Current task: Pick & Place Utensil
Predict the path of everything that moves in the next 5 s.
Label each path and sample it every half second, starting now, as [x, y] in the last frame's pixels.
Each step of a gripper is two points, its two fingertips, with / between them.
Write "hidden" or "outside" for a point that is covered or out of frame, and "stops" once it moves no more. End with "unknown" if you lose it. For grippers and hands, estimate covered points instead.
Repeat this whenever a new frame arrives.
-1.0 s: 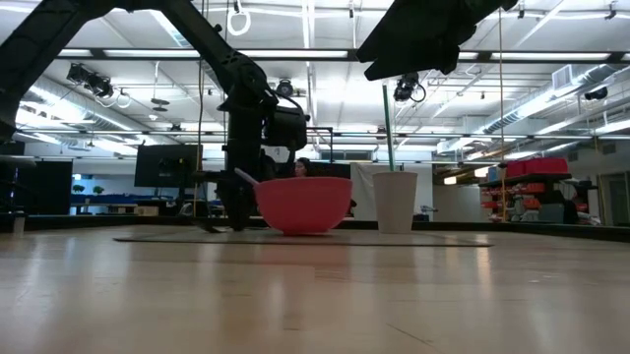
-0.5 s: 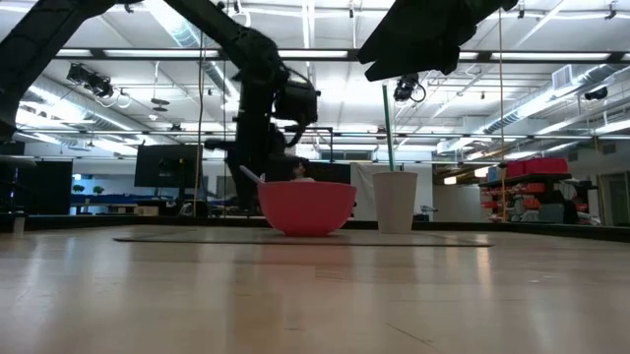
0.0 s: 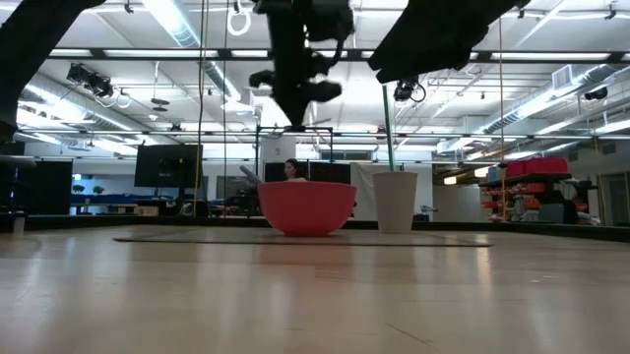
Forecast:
grey fork: [293, 132] [333, 138] [336, 144] [330, 158] [324, 179] [321, 188] [322, 196] [323, 200] [315, 204] stops
robot's left gripper: [295, 131]/[296, 131] [344, 126]/[345, 126] [339, 144]/[340, 144] [339, 148]/[341, 148] [336, 174]/[338, 174] [335, 183]/[336, 183] [333, 193]/[335, 193] [334, 193]/[336, 193] [329, 192]/[338, 192] [330, 182]/[340, 181] [276, 103]/[285, 103]
robot's right gripper: [371, 67]/[379, 80] [381, 47]/[387, 62] [381, 47]/[387, 62] [381, 46]/[387, 62] [381, 46]/[387, 62] [381, 46]/[387, 62] [381, 46]/[387, 62] [381, 46]/[387, 62] [381, 46]/[387, 62] [381, 46]/[387, 62] [399, 15]/[399, 34]

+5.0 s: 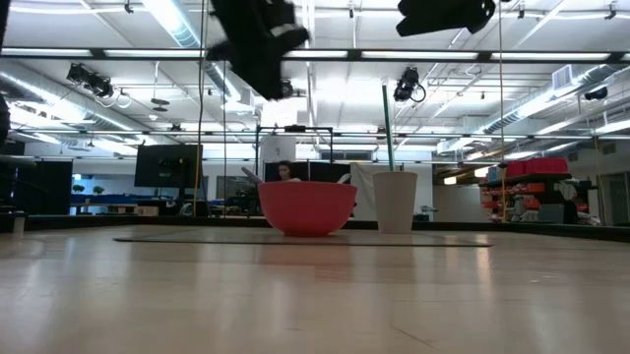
robot's left gripper: [276, 103]/[285, 103] [236, 85]/[238, 87] [240, 54]/[240, 53] [185, 25]/[184, 25] [161, 32]/[160, 31] [164, 39]/[163, 38] [165, 40]/[165, 39] [168, 74]/[168, 73] [169, 91]/[168, 90] stops
robot's right gripper: [399, 15]/[399, 34] [361, 14]/[365, 31] outside outside outside outside [522, 14]/[521, 15] [516, 46]/[516, 46] [501, 71]/[499, 73] [504, 55]/[502, 56] [504, 55]/[502, 56]

